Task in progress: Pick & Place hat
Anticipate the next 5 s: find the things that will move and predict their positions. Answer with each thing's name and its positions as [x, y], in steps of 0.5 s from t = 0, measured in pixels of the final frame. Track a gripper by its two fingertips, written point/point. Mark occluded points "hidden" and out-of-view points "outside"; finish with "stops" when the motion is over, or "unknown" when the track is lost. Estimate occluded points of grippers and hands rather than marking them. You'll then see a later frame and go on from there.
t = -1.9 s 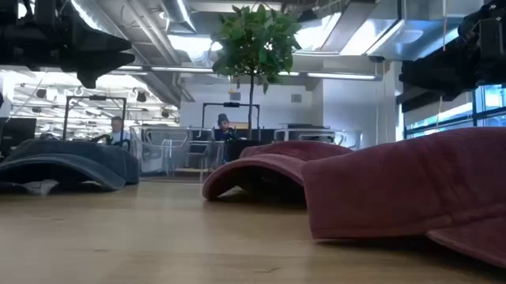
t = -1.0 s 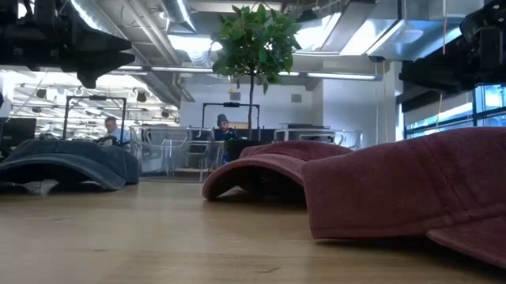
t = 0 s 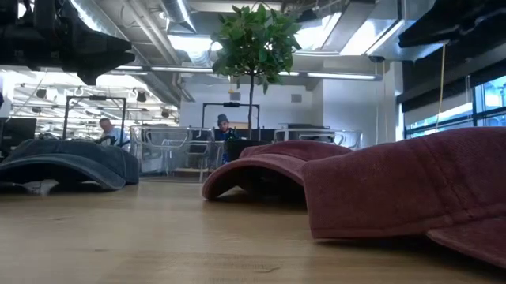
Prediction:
dark blue cap: hidden hidden hidden hidden hidden hidden hidden [400, 96] [367, 63] [314, 41] [286, 43]
robot's left gripper: [135, 56]/[132, 46] [135, 57]/[132, 47] [135, 57]/[132, 47] [135, 57]/[132, 47] [135, 58]/[132, 48] [136, 60]/[134, 51] [136, 60]/[134, 50] [135, 33]/[130, 23] outside outside outside
robot's right gripper: [399, 39]/[399, 45] [479, 79]/[486, 84] [495, 119]/[500, 117] [491, 143]/[487, 138] [487, 172]/[478, 166] outside outside [458, 100]/[459, 100] [394, 11]/[394, 12] outside [309, 19]/[310, 20]

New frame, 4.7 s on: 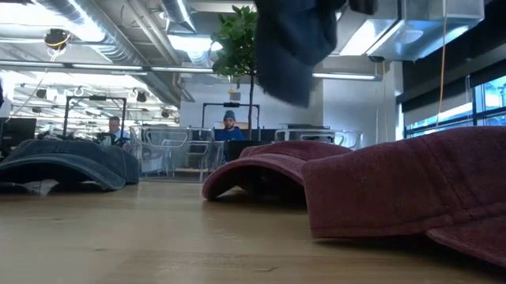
dark blue cap: [294, 41] [280, 45] [266, 49] [264, 50] [265, 49] [243, 41] [231, 30] [235, 21] [242, 34] [270, 57] [310, 76]
robot's right gripper: [323, 6]/[324, 7] [301, 13]/[302, 14] [300, 3]/[301, 5] [301, 4]/[301, 5] outside/[303, 3] outside outside outside outside outside [315, 35]/[315, 36]

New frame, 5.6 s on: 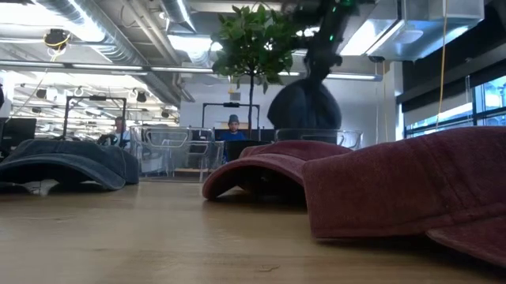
dark blue cap: [305, 125] [306, 129] [308, 133] stops
dark blue cap: [68, 164] [68, 164] [68, 164] [68, 164] [68, 164] [69, 165] [71, 166] [79, 151] [134, 103] [194, 44] [262, 37]
robot's left gripper: outside outside [165, 38]/[168, 28] [96, 104]/[106, 102] [77, 154]/[88, 157] [69, 187]/[80, 189] [77, 187]/[77, 187] [90, 146]/[90, 146] [153, 44]/[153, 44] [193, 1]/[193, 0] outside
robot's right gripper: [306, 95]/[306, 95] [310, 111]/[309, 110] [315, 81]/[315, 81] [314, 40]/[314, 46] [313, 37]/[312, 44] [313, 37]/[312, 44] [315, 36]/[313, 44] [313, 30]/[311, 39] [314, 31]/[313, 40] [306, 15]/[304, 26] outside

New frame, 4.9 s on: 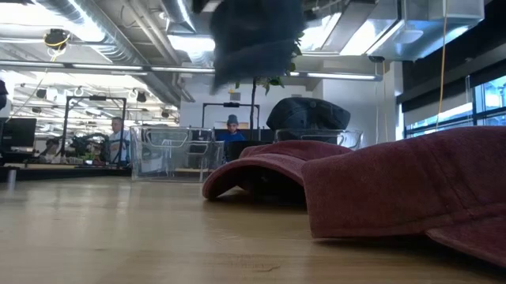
dark blue cap: [256, 38] [285, 32] [279, 32] [278, 30] [286, 34] [308, 42] [312, 80] [308, 118] [309, 125] stops
robot's left gripper: outside outside outside outside outside outside outside outside outside [259, 23]/[267, 9] [301, 93]/[307, 85]
robot's right gripper: outside outside outside outside outside outside [311, 48]/[311, 48] [311, 89]/[311, 89] [316, 98]/[316, 96] [312, 68]/[316, 68] [319, 44]/[322, 47]

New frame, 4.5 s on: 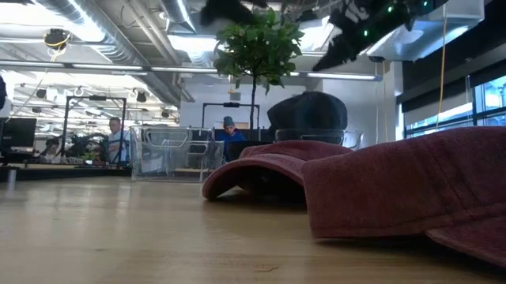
maroon cap: [283, 171] [283, 171] [283, 171] [283, 171] [275, 167] [241, 99] [207, 66] [192, 85] [196, 113] [196, 136] [197, 141]
robot's left gripper: [259, 23]/[267, 9] [301, 93]/[307, 85] [298, 173]/[301, 173] [295, 192]/[297, 194] [285, 185]/[285, 185] [252, 60]/[252, 60] [210, 12]/[210, 12] [204, 57]/[204, 57] [200, 85]/[200, 85] [208, 107]/[208, 107] [201, 110]/[202, 110]
robot's right gripper: [312, 68]/[316, 68] [319, 44]/[322, 47] [327, 51]/[330, 53] [327, 51]/[330, 53] [328, 52]/[331, 54] [328, 52]/[331, 54] [326, 49]/[329, 51] [327, 51]/[330, 52] [329, 54]/[333, 56] [330, 55]/[334, 56] [332, 58]/[335, 59]

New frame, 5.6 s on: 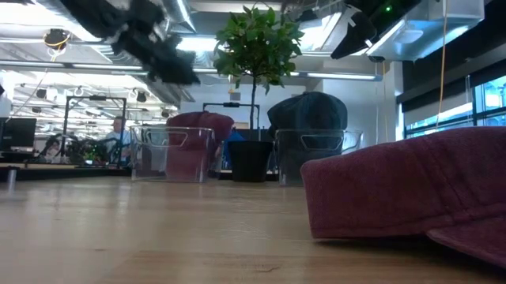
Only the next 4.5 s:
dark blue cap: hidden hidden hidden hidden hidden hidden hidden [17, 140] [108, 126] [218, 94]
robot's left gripper: [194, 84]/[202, 82] [157, 47]/[157, 27] outside outside outside outside outside outside [122, 61]/[122, 61] [211, 37]/[211, 37]
robot's right gripper: [331, 58]/[335, 58] [331, 58]/[335, 58] [330, 56]/[334, 58] [329, 55]/[333, 58] [329, 55]/[333, 58] [329, 55]/[333, 58] [329, 55]/[333, 58] [323, 45]/[324, 53] [312, 22]/[306, 37] outside

